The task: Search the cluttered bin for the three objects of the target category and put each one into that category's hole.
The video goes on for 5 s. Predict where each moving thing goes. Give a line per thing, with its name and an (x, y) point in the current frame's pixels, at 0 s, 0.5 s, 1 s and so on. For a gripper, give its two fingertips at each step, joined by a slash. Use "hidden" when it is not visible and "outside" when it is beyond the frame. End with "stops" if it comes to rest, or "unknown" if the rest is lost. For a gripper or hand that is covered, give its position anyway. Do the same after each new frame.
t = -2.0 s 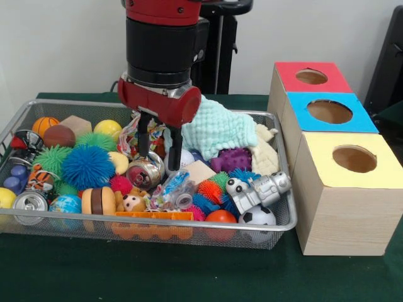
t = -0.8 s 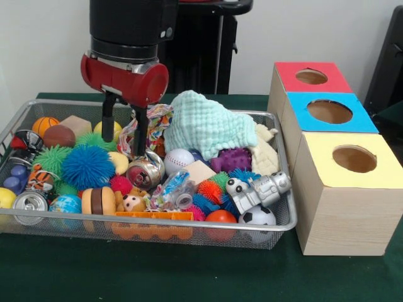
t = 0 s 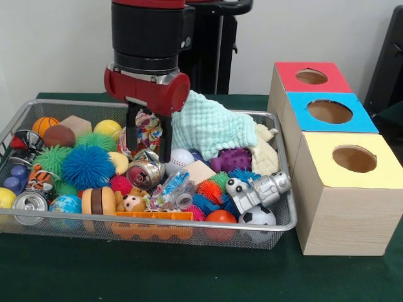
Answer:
gripper: (155, 159)/(131, 150) (170, 170)/(146, 163) (173, 183)/(148, 176) (181, 193)/(157, 186) (187, 201)/(163, 195) (195, 212)/(172, 207) (201, 216)/(178, 211) (197, 204)/(173, 200) (186, 189)/(162, 184) (191, 191)/(167, 187) (204, 195)/(182, 191)

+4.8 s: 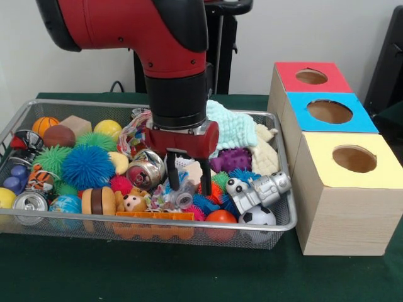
gripper: (198, 193)/(175, 190) (209, 198)/(187, 194) (215, 207)/(193, 203) (215, 209)/(193, 204) (205, 194)/(183, 190) (162, 160)/(140, 154) (156, 159)/(135, 153) (166, 163)/(145, 158) (173, 167)/(152, 162) (179, 177)/(159, 172) (182, 183)/(161, 178)

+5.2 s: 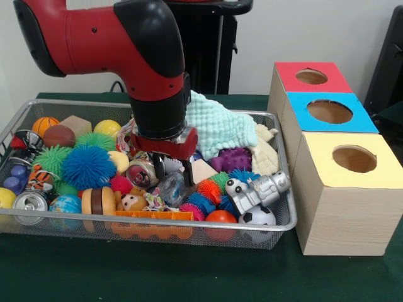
crushed clear plastic bottle: (173, 191) (171, 195) (171, 194) (170, 193) (170, 191) (168, 186) (165, 181) (163, 178) (163, 174) (171, 166) (195, 152)
gripper: (182, 184)/(161, 180) (181, 187)/(166, 184) (176, 186)/(170, 185) (176, 185)/(170, 184) (175, 183)/(169, 182) (174, 172)/(169, 171) (171, 166)/(166, 165) (168, 164)/(164, 163) (169, 159)/(164, 158) (176, 151)/(171, 151) (196, 139)/(191, 139)

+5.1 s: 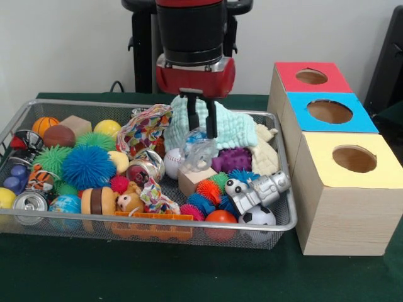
crushed clear plastic bottle: (198, 150) (229, 135) (247, 119) (248, 100) (251, 82) (264, 68) (277, 59) (297, 60) (315, 74) (320, 88) (320, 98)
gripper: (205, 135)/(199, 134) (240, 120)/(234, 119) (252, 102)/(246, 102) (249, 83)/(244, 83) (253, 66)/(248, 66) (266, 53)/(261, 52) (281, 44)/(276, 44) (301, 46)/(296, 46) (318, 60)/(313, 59) (322, 74)/(316, 73) (322, 86)/(316, 85)

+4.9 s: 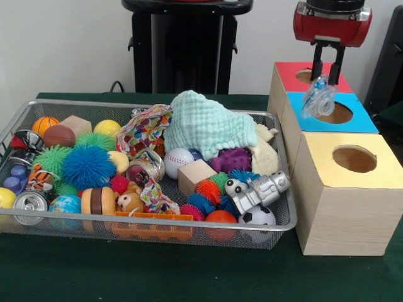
crushed clear plastic bottle: (319, 98) (325, 103) (338, 99) (343, 96) (342, 98) (328, 108) hidden hidden hidden hidden hidden
gripper: (322, 84)/(316, 83) (328, 88)/(322, 87) (342, 84)/(337, 83) (345, 80)/(339, 80) (342, 82)/(337, 82) (350, 83)/(325, 80) (342, 84)/(318, 79) (323, 85)/(299, 81) (265, 96)/(243, 90) (181, 138)/(164, 130) (177, 167)/(161, 160)

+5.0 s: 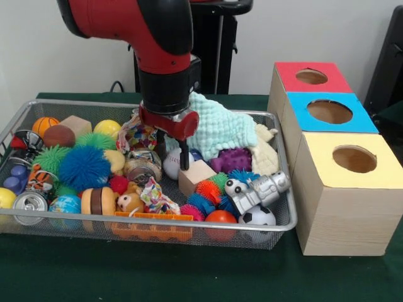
multicolored patterned cloth: (158, 201) (158, 201) (158, 201) (157, 203) (154, 207) (154, 208) (152, 206) (151, 205) (147, 197) (133, 177) (126, 165)
brown plush monkey: (130, 201) (130, 201) (131, 202) (130, 202) (129, 201) (128, 200) (128, 199) (128, 198) (123, 190) (110, 178) (114, 182)
wooden cube: (197, 177) (195, 183) (192, 186) (182, 188) (167, 187) (162, 186) stops
crushed gold can: (143, 167) (137, 172) (136, 173) (141, 174) hidden hidden (144, 166) stops
silver toy robot: (261, 192) (261, 192) (261, 192) (259, 192) (255, 192) stops
gripper: (177, 165)/(161, 158) (176, 178)/(158, 171) (174, 188)/(155, 182) (163, 205)/(145, 199) (148, 209)/(131, 204) (149, 207)/(131, 202) (138, 201)/(138, 201) (137, 201)/(137, 201) (133, 189)/(133, 189) (116, 159)/(116, 159) (111, 145)/(111, 145)

